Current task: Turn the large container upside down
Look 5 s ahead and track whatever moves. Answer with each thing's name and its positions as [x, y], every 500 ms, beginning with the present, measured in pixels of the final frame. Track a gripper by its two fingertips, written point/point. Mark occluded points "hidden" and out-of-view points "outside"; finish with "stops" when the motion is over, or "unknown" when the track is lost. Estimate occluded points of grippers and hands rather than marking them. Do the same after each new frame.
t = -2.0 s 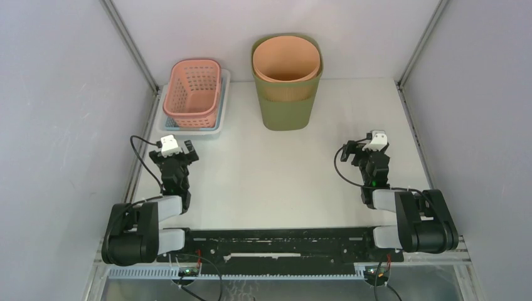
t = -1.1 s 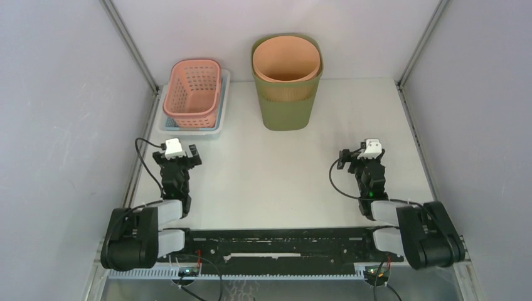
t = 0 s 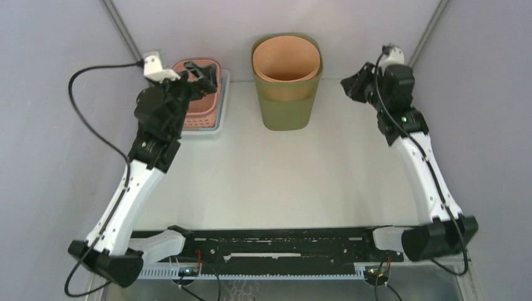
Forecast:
green slotted bin: [287, 85] [287, 85] [287, 85] [287, 85] [284, 91] [285, 113] [285, 136] [285, 155] stops
orange bucket: [287, 76] [287, 76] [287, 76] [287, 76] [284, 85] [285, 108] [285, 130] [284, 148] stops
robot's left gripper: [189, 71]/[214, 65] [230, 68]/[252, 64] [239, 64]/[260, 60] [248, 71]/[270, 67] [249, 78]/[267, 76] [247, 96]/[270, 95] [243, 138]/[268, 142] [239, 126]/[261, 126] [186, 123]/[205, 118] [190, 138]/[213, 130] [190, 139]/[214, 131]
robot's right gripper: [343, 82]/[346, 83] [320, 69]/[335, 73] [309, 62]/[328, 65] [313, 68]/[330, 70] [315, 71]/[319, 71] [317, 98]/[320, 98] [320, 143]/[328, 142] [317, 148]/[340, 145] [305, 147]/[326, 136] [251, 162]/[258, 153] [252, 167]/[262, 155]

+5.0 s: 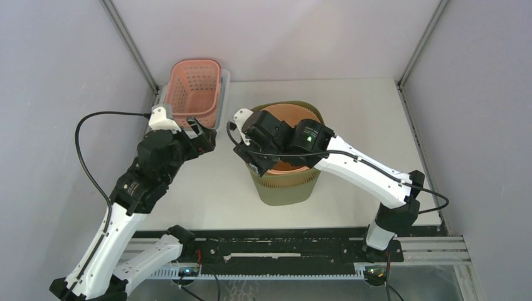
green slotted bin: [284, 156] [283, 153] [281, 145] [281, 145] [281, 145] [281, 145] [281, 145] [279, 140] [278, 120] [283, 94] [287, 80]
orange bucket: [284, 149] [285, 142] [290, 122] [337, 100] [419, 90] [411, 118] [375, 149] [354, 150] stops
robot's left gripper: [190, 139]/[214, 131] [191, 139]/[215, 131] [197, 139]/[220, 132] [198, 138]/[221, 131] [200, 138]/[222, 132] [214, 155]/[237, 155] [231, 185]/[253, 190] [258, 198]/[279, 203] [262, 179]/[283, 179] [273, 137]/[293, 134] [276, 122]/[295, 120]
robot's right gripper: [252, 168]/[263, 155] [258, 158]/[259, 158] [259, 141]/[259, 140] [292, 112]/[293, 111] [416, 86]/[417, 86] [359, 113]/[359, 113] [338, 149]/[338, 149] [317, 145]/[317, 145] [316, 136]/[317, 136] [324, 139]/[324, 139] [317, 146]/[328, 145]

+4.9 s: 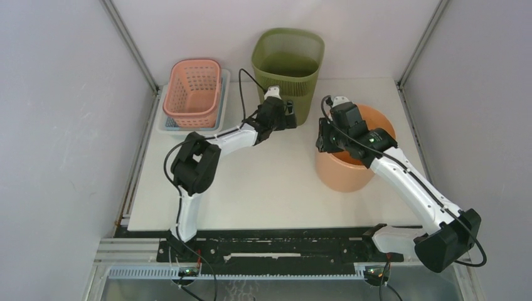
orange bucket: [353, 148] [353, 148] [351, 148] [314, 152] [282, 153] [263, 158] [247, 155] [225, 152] [185, 151] [177, 158] [191, 158]
robot's left gripper: [277, 122]/[295, 120] [262, 114]/[284, 112] [228, 145]/[250, 142] [205, 152]/[227, 147] [200, 157]/[223, 152] [200, 157]/[223, 152] [193, 156]/[216, 150] [163, 153]/[186, 143] [143, 164]/[166, 151] [137, 166]/[161, 151] [139, 166]/[162, 151]
robot's right gripper: [318, 144]/[326, 143] [316, 146]/[330, 144] [315, 150]/[315, 150] [290, 142]/[290, 142] [280, 141]/[280, 141] [276, 142]/[276, 142] [275, 130]/[275, 130] [246, 130]/[246, 130] [207, 128]/[207, 128] [202, 137]/[202, 137] [223, 142]/[221, 148]

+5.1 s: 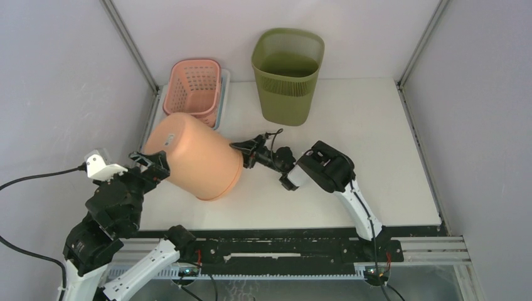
orange bucket: [195, 157] [227, 164] [244, 165] [267, 158] [304, 145] [347, 131] [359, 119] [362, 95] [363, 82] stops
robot's left gripper: [139, 165]/[163, 151] [162, 157]/[187, 146] [182, 160]/[207, 152] [203, 168]/[224, 163] [271, 135]/[291, 134] [281, 126]/[304, 127] [233, 133]/[257, 133] [230, 139]/[254, 138] [229, 140]/[253, 139] [227, 154]/[250, 151] [220, 162]/[242, 157]
robot's right gripper: [231, 144]/[228, 151] [261, 152]/[262, 165] [293, 149]/[302, 161] [316, 146]/[328, 154] [337, 153]/[351, 163] [344, 162]/[354, 168] [320, 167]/[331, 175] [345, 126]/[354, 136] [370, 116]/[378, 130] [329, 67]/[347, 79] [311, 65]/[330, 74]

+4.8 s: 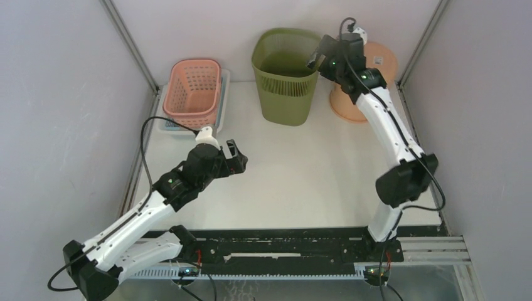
green slotted bin: [287, 80] [287, 80] [288, 88] [289, 126] [290, 152] [286, 151] [286, 150] [288, 151] [291, 156] [284, 162] [273, 161]
robot's left gripper: [223, 162]/[245, 158] [215, 162]/[237, 157] [213, 163]/[236, 158] [204, 157]/[227, 152] [203, 154]/[226, 148] [199, 156]/[222, 150] [168, 161]/[190, 153] [165, 165]/[186, 157] [167, 165]/[189, 158] stops
robot's right gripper: [310, 60]/[329, 71] [313, 61]/[329, 68] [318, 77]/[318, 77] [328, 101]/[328, 101] [335, 145]/[335, 145] [318, 127]/[340, 129] [244, 130]/[265, 126] [243, 150]/[259, 145] [247, 151]/[257, 149] [260, 130]/[269, 131] [268, 138]/[273, 141]

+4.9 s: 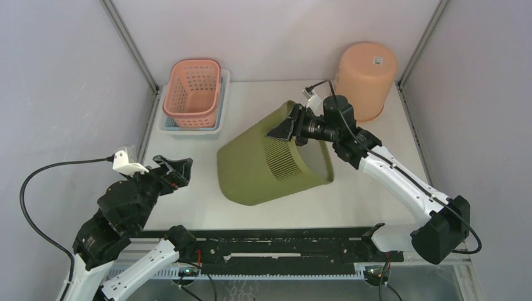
green slotted bin: [274, 160] [266, 170] [264, 170] [257, 163] [214, 155] [170, 147] [161, 149] [167, 149] [184, 153] [198, 155] [199, 155]
robot's left gripper: [168, 166]/[190, 158] [173, 166]/[196, 159] [179, 164]/[201, 157] [180, 164]/[203, 157] [159, 154]/[181, 146] [153, 159]/[175, 152] [147, 162]/[170, 154] [150, 162]/[173, 153] [154, 161]/[176, 153] [151, 163]/[175, 151] [142, 168]/[163, 150]
robot's right gripper: [266, 135]/[271, 138] [285, 149]/[291, 154] [289, 163]/[293, 167] [282, 156]/[282, 156] [242, 144]/[242, 144] [196, 136]/[196, 136] [187, 153]/[187, 153] [211, 157]/[210, 164] [233, 171]/[236, 177] [260, 166]/[271, 176] [278, 166]/[292, 170]

